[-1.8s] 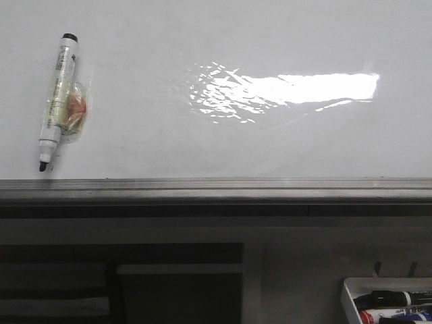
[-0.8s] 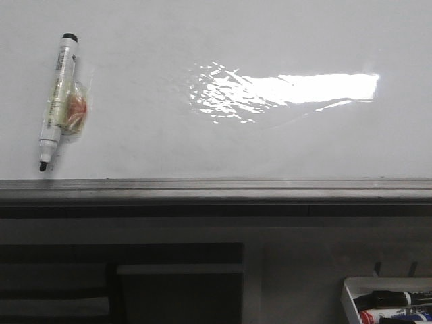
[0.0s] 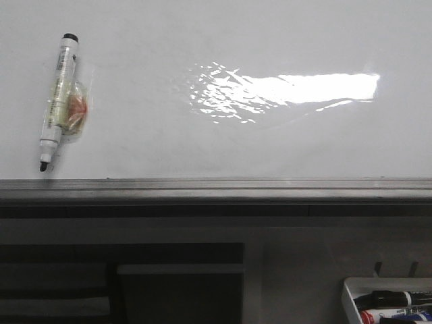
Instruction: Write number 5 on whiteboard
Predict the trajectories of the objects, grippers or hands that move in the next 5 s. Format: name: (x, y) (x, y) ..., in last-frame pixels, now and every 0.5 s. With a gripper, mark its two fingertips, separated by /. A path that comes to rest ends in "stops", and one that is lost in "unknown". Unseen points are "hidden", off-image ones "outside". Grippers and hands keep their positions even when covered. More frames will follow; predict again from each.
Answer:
black-tipped marker with taped red magnet: (61, 102) (61, 102) (61, 102) (61, 102) (61, 102) (61, 102) (61, 102) (61, 102) (61, 102) (73, 101) (90, 85)
left gripper: outside outside outside outside outside outside (38, 113)/(0, 122) (57, 124)/(17, 131) (75, 143)/(37, 140) (72, 146)/(44, 142) (82, 135)/(58, 117)

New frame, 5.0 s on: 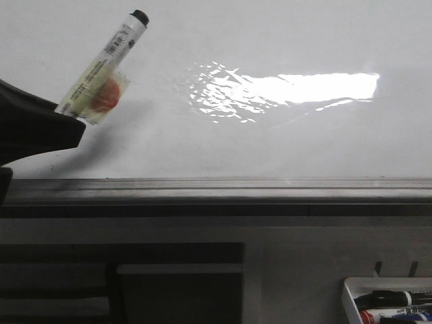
black-tipped marker with taped red magnet: (90, 85) (149, 88) (149, 90) (161, 96) (177, 40) (180, 21) (177, 55) (167, 106) (176, 8) (182, 34) (164, 31)
left gripper: (82, 135)/(58, 117) (127, 145)/(107, 110) (126, 148)/(107, 112) (125, 151)/(105, 91) (61, 76)/(42, 31) (17, 26)/(0, 0) (15, 27)/(0, 0) (15, 30)/(0, 0) (15, 31)/(0, 0) (15, 30)/(0, 0) (53, 55)/(31, 19)
right gripper: outside (275, 80)/(300, 78) (181, 76)/(216, 78) (155, 82)/(192, 82) outside outside (165, 53)/(193, 53) (154, 97)/(184, 95) (171, 0)/(198, 0) (173, 21)/(201, 24) (156, 13)/(188, 15)

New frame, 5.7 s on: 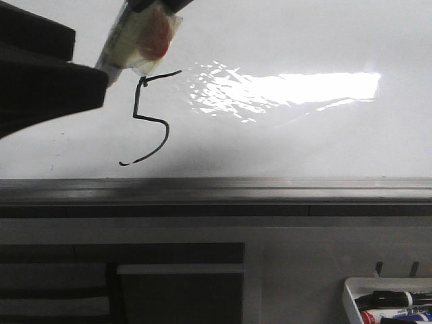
black-tipped marker with taped red magnet: (139, 27) (140, 46) (122, 51) (75, 38) (58, 98) (63, 98) (67, 97) stops
left gripper: (105, 90)/(74, 46) (119, 108)/(95, 74) (112, 110)/(94, 88) (75, 89)/(57, 81) (60, 132)/(36, 72) (69, 130)/(47, 71) (80, 116)/(42, 59) outside outside outside outside
right gripper: (132, 2)/(170, 3) (133, 20)/(175, 23) (134, 31)/(178, 34) outside outside outside outside outside outside outside outside

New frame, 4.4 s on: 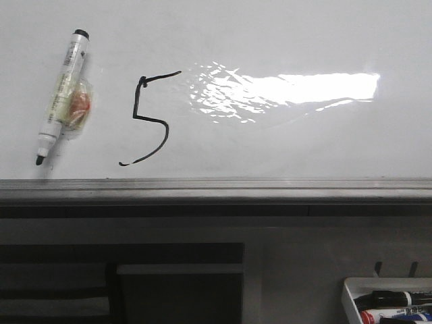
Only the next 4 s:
black-tipped marker with taped red magnet: (67, 97) (67, 97) (67, 97) (67, 97) (67, 97) (63, 98) (57, 99) (61, 99) (65, 98)

